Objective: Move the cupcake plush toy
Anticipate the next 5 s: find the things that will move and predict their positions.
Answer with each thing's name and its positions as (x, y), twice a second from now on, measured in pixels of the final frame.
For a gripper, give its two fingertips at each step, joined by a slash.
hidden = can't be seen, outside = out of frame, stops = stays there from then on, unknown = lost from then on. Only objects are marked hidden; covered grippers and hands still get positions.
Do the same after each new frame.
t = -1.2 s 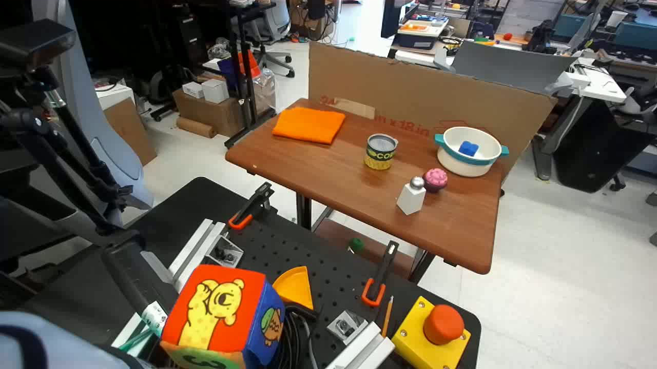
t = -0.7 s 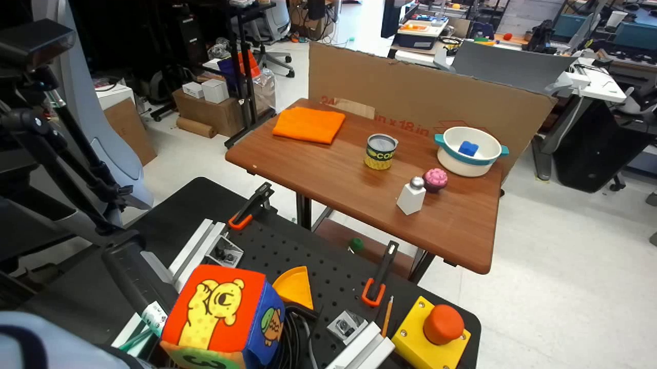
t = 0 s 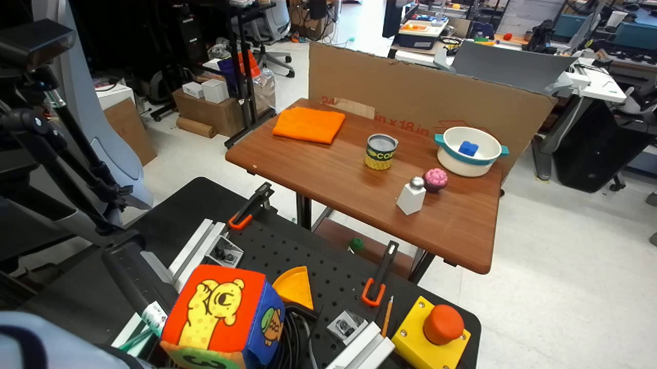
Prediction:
pink cupcake plush toy: (435, 180) (435, 180) (435, 180) (435, 180) (435, 180) (435, 180) (439, 183) (442, 183) (447, 178) (481, 177) (485, 202)
gripper: (391, 34)/(324, 19) (440, 42)/(374, 24) (475, 74)/(418, 55) (481, 113)/(434, 95) (472, 162)/(430, 143) (464, 183)/(424, 166) (455, 192)/(422, 180) (451, 196)/(429, 189) (456, 191)/(433, 184) (491, 193)/(464, 182) (499, 209)/(473, 195)

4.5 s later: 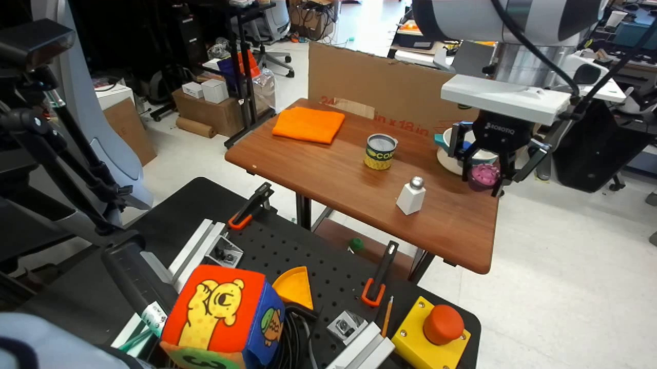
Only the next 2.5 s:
pink cupcake plush toy: (483, 177) (485, 203) (485, 225) (483, 232) stops
gripper: (494, 194)/(466, 183) (499, 210)/(473, 196) (495, 248)/(470, 235) (497, 248)/(468, 234) (517, 230)/(466, 210) (527, 185)/(470, 164)

